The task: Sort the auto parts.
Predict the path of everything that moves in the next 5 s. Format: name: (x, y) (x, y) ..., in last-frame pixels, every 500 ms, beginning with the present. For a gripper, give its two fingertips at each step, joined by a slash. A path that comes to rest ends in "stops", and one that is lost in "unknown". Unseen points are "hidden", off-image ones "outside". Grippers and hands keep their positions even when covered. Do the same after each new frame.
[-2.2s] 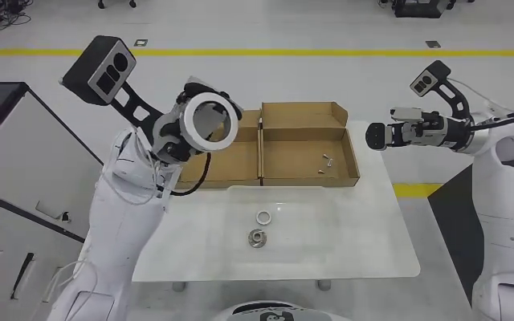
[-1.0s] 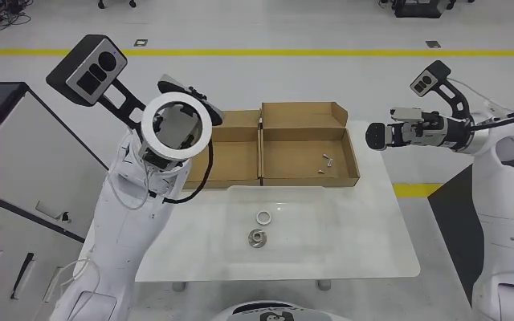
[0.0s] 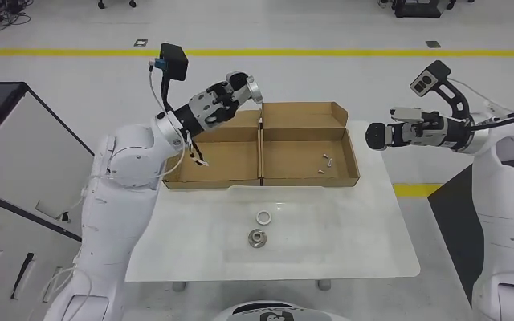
silver metal ring: (255, 90) (237, 99) (237, 108) (237, 121) (236, 137) (235, 147) (235, 154) (236, 159) (235, 161) stops
robot's left gripper: (254, 83)/(254, 84) (232, 92)/(232, 92) (232, 104)/(232, 105) (235, 115)/(236, 116) (232, 134)/(233, 134) (231, 146)/(231, 146) (232, 150)/(232, 150) (231, 156)/(231, 157) (231, 158)/(231, 159) (216, 142)/(244, 162) (230, 115)/(257, 141)

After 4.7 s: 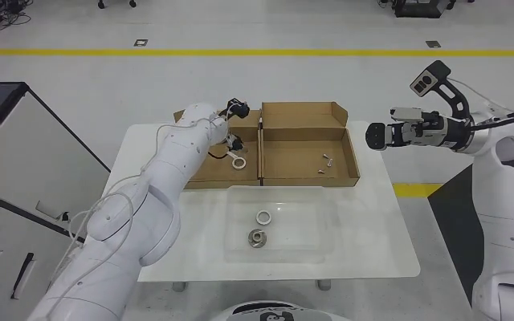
robot's left gripper: (217, 131)/(247, 152) (242, 115)/(267, 145) (251, 143)/(270, 187) (272, 177)/(283, 224) (277, 187)/(284, 234) (258, 193)/(265, 236) (257, 201)/(261, 221) (257, 199)/(261, 218) (260, 204)/(262, 218) stops

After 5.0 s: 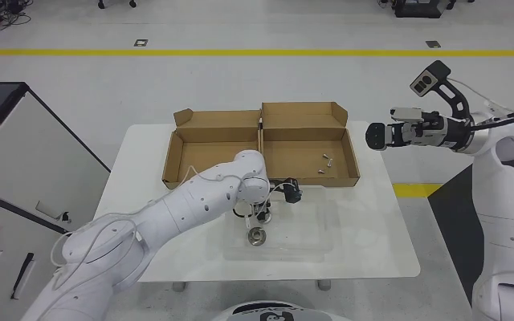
silver metal ring: (264, 217) (265, 217) (266, 216) (276, 211) (283, 214) (285, 196) (272, 170) (246, 137) (239, 144) (233, 140) (220, 135)
robot's left gripper: (261, 206)/(263, 220) (261, 209)/(262, 220) (264, 209)/(264, 210) (275, 205)/(275, 205) (284, 206)/(284, 207) (289, 189)/(289, 189) (272, 164)/(273, 164) (254, 128)/(254, 129) (254, 132)/(254, 133) (242, 130)/(241, 131) (247, 124)/(246, 125)

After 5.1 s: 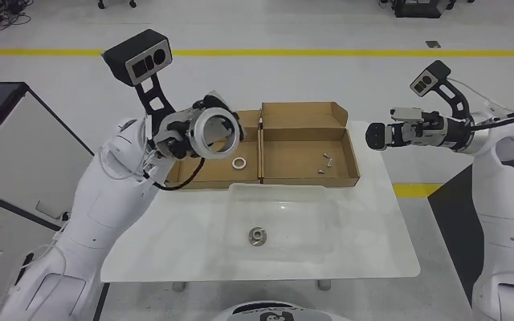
silver metal ring: (215, 133) (143, 109) (217, 109) (209, 106) (202, 103) (197, 104) (168, 98) (179, 102) (202, 110) (226, 117) (236, 126)
robot's left gripper: (236, 120)/(235, 120) (172, 95)/(171, 95) (234, 98)/(233, 98) (177, 82)/(176, 82) (221, 92)/(220, 92) (209, 90)/(208, 91) (195, 87)/(194, 87) (211, 79)/(210, 80) (273, 85)/(273, 86) (242, 112)/(243, 112) (233, 117)/(233, 118)

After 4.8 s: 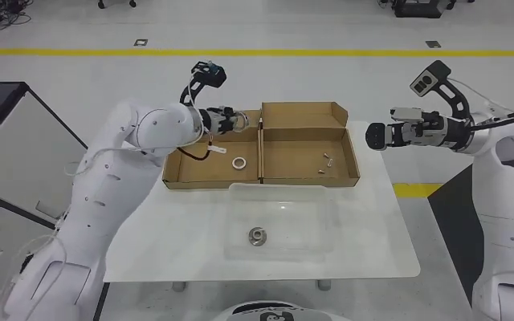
silver metal ring: (239, 122) (231, 133) (223, 144) (218, 154) (216, 160) (218, 162) (219, 163) hidden hidden (219, 163) (219, 163)
robot's left gripper: (234, 120)/(234, 120) (224, 127)/(224, 127) (216, 148)/(216, 148) (211, 155)/(211, 155) (210, 161)/(211, 161) (198, 144)/(232, 152) (223, 118)/(258, 136) (248, 163)/(278, 202) (252, 170)/(281, 211) (264, 192)/(279, 239) (258, 201)/(267, 248)

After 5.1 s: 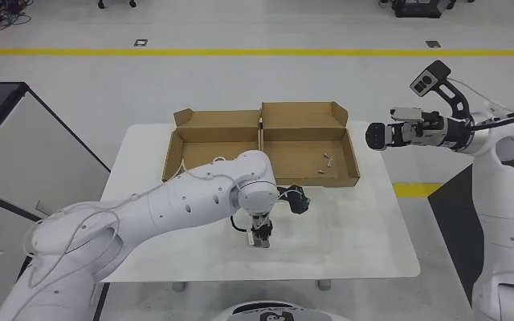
round metal impeller: (257, 236) (257, 236) (257, 236) (257, 234) (257, 231) (257, 230) (257, 230) (257, 230) (259, 230) (267, 223) (274, 214)
robot's left gripper: (257, 203)/(266, 249) (255, 210)/(262, 250) (257, 221)/(261, 247) (256, 224)/(259, 242) (258, 219)/(261, 235) (256, 219)/(260, 240) (253, 219)/(258, 241) (254, 220)/(258, 240) (256, 227)/(257, 230) (265, 220)/(266, 224) (275, 208)/(276, 212)

